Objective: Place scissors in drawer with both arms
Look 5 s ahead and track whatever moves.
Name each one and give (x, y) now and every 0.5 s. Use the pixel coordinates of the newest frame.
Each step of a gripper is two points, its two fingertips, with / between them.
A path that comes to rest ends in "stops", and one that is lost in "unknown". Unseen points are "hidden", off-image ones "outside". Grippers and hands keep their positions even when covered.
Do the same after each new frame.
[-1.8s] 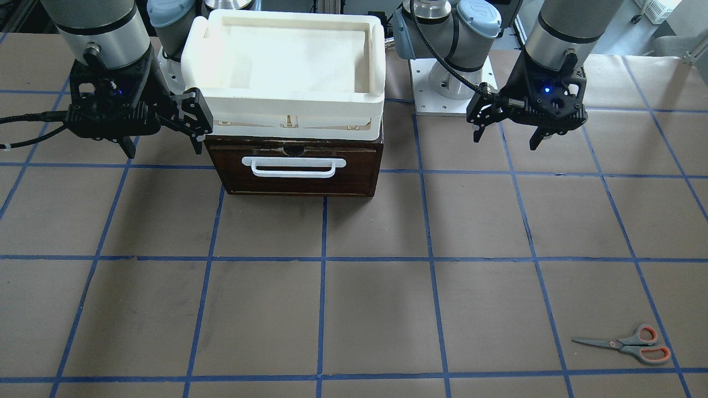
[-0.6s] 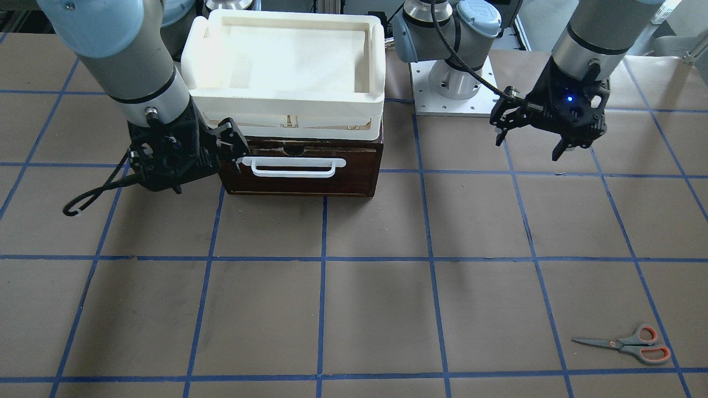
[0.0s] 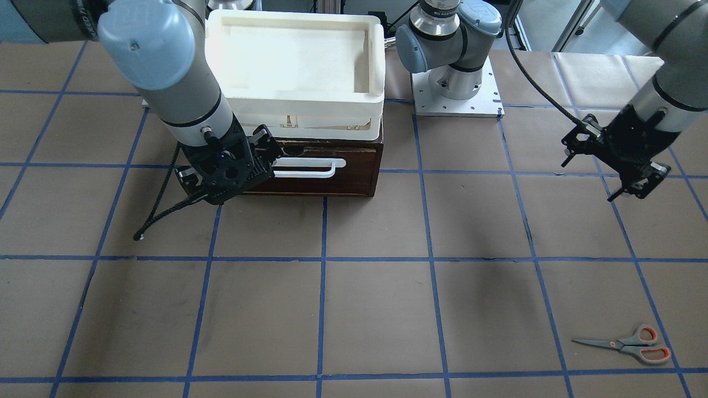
grey and orange scissors: (631, 345) (631, 345) (631, 345) (631, 345) (631, 345) (631, 345) (631, 345) (631, 345) (630, 340) (628, 331) (624, 319)
robot's left gripper: (608, 204)/(567, 171) (624, 249)/(597, 209) (632, 291)/(614, 249) (635, 326)/(619, 284) (636, 346)/(620, 304) (630, 353)/(615, 312) (623, 356)/(609, 316) (620, 358)/(607, 318) (617, 352)/(608, 325) (620, 346)/(614, 330) (624, 337)/(619, 320)
robot's right gripper: (271, 174)/(225, 200) (297, 179)/(259, 208) (298, 178)/(269, 214) (295, 179)/(268, 216) (295, 184)/(263, 217) (295, 184)/(266, 220) (292, 184)/(262, 219) (286, 185)/(259, 222) (282, 179)/(263, 219) (281, 177)/(268, 217) (286, 173)/(276, 215)

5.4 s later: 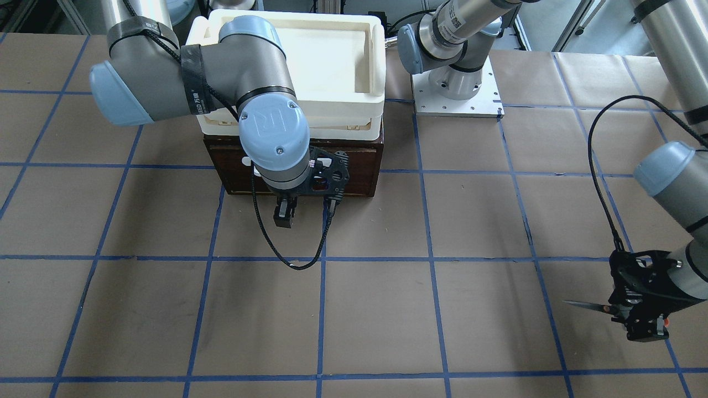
grey and orange scissors: (621, 310) (618, 295) (616, 281) (613, 267) stops
wooden drawer with white handle: (295, 146) (295, 146) (295, 146) (295, 146) (295, 146) (295, 146) (295, 146) (295, 148) (295, 153) (294, 159) (294, 166)
robot's left gripper: (610, 322)/(606, 304) (611, 295)/(606, 277) (607, 284)/(600, 266) (605, 281)/(599, 263) stops
robot's right gripper: (297, 168)/(289, 211) (301, 162)/(296, 205) (299, 159)/(297, 201) (300, 163)/(298, 205) (301, 165)/(298, 207) (299, 168)/(297, 210) (297, 171)/(295, 213) (298, 174)/(295, 216) (298, 183)/(297, 225) (298, 199)/(296, 242) (301, 210)/(298, 253)

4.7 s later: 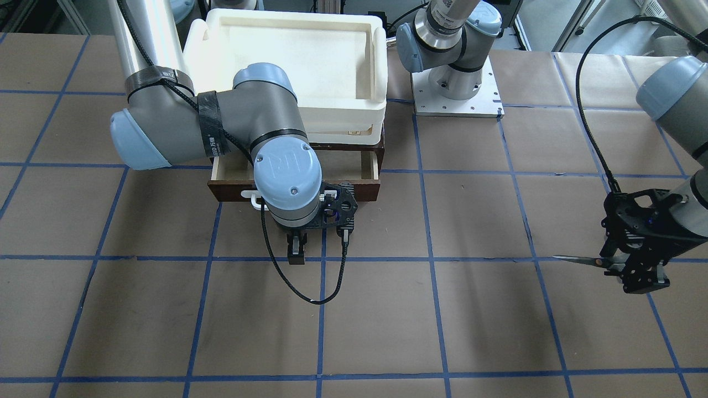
grey and orange scissors: (611, 263) (609, 263) (607, 262) (605, 262) (604, 263) (602, 263) (602, 263) (601, 263) (599, 263) (593, 261) (541, 251)
wooden drawer with white handle: (294, 161) (294, 169) (293, 177) (293, 182) (293, 187) (293, 190) stops
robot's left gripper: (602, 277)/(597, 259) (602, 277)/(596, 259) (598, 276)/(593, 258) (596, 276)/(591, 259) (594, 277)/(589, 259) (593, 277)/(588, 259) (592, 277)/(587, 259) (592, 277)/(587, 259) (592, 276)/(587, 259) (588, 275)/(583, 257) (530, 269)/(528, 251)
robot's right gripper: (299, 205)/(297, 248) (301, 214)/(299, 258) (297, 223)/(295, 268) (297, 233)/(294, 278) (299, 239)/(296, 284) (298, 242)/(295, 287) (298, 246)/(295, 293) (298, 247)/(294, 293) (293, 237)/(287, 285) (266, 191)/(251, 240) (232, 142)/(204, 186)

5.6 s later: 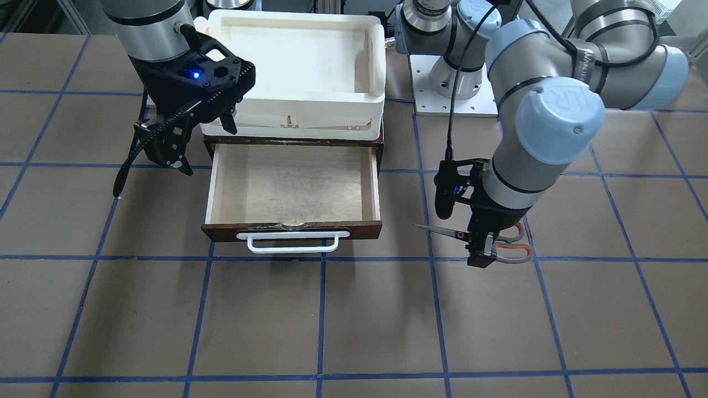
grey and orange scissors: (481, 240) (418, 215) (377, 199) (342, 187) (330, 187) (324, 188) stops
robot's left gripper: (450, 244)/(452, 227) (393, 221)/(397, 205) (355, 204)/(360, 189) (329, 192)/(335, 177) (316, 185)/(322, 171) (313, 193)/(324, 165) (325, 194)/(336, 160) (367, 182)/(354, 147) (475, 192)/(428, 164) (516, 186)/(461, 177) (530, 177)/(477, 174)
robot's right gripper: (232, 134)/(187, 169) (233, 136)/(178, 162) (228, 128)/(170, 146) (217, 121)/(158, 136) (216, 122)/(157, 137) (216, 122)/(158, 137) (216, 122)/(158, 136) (211, 123)/(152, 137) (204, 125)/(143, 138) stops

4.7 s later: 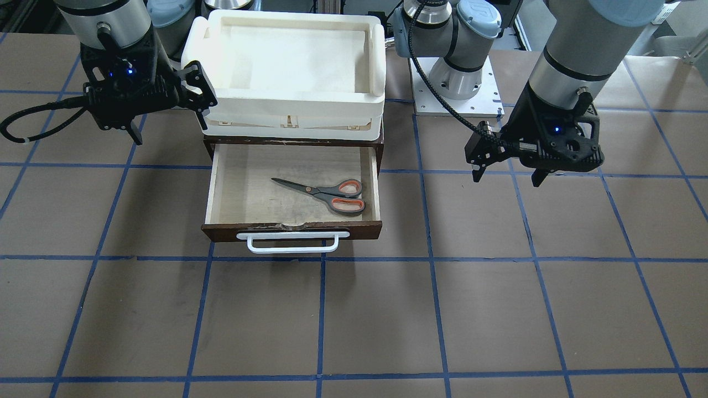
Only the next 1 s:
robot's left gripper: (527, 184)/(473, 179) (525, 170)/(473, 166) (525, 161)/(473, 158)

